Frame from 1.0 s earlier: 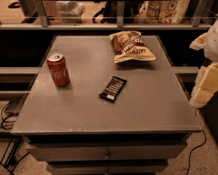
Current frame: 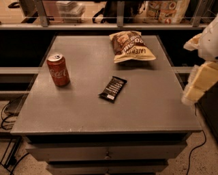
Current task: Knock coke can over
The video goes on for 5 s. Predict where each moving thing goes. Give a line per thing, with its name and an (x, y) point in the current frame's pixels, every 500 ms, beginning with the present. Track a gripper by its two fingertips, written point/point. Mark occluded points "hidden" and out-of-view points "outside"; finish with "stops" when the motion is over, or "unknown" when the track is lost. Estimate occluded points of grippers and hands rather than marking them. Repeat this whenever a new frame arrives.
robot gripper: (187, 102)/(186, 47) (169, 99)/(171, 49) (158, 99)/(160, 53) (140, 100)/(140, 56) (122, 102)/(120, 58) (113, 98)/(113, 56) (104, 95)/(106, 54) (94, 91)/(96, 51) (80, 85)/(83, 48) (69, 84)/(70, 48) (58, 85)/(58, 50)

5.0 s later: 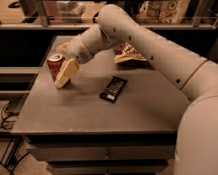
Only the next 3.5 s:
red Coca-Cola can: (59, 70) (58, 71) (61, 69) (67, 65) (76, 62) (83, 62) (83, 67) (83, 71)
robot gripper: (58, 85)/(58, 50) (53, 83)/(51, 56) (54, 77)/(54, 57) (61, 72)/(61, 53) (70, 70)/(70, 51) (78, 71)/(77, 53) (79, 78)/(79, 57) (79, 83)/(79, 60)

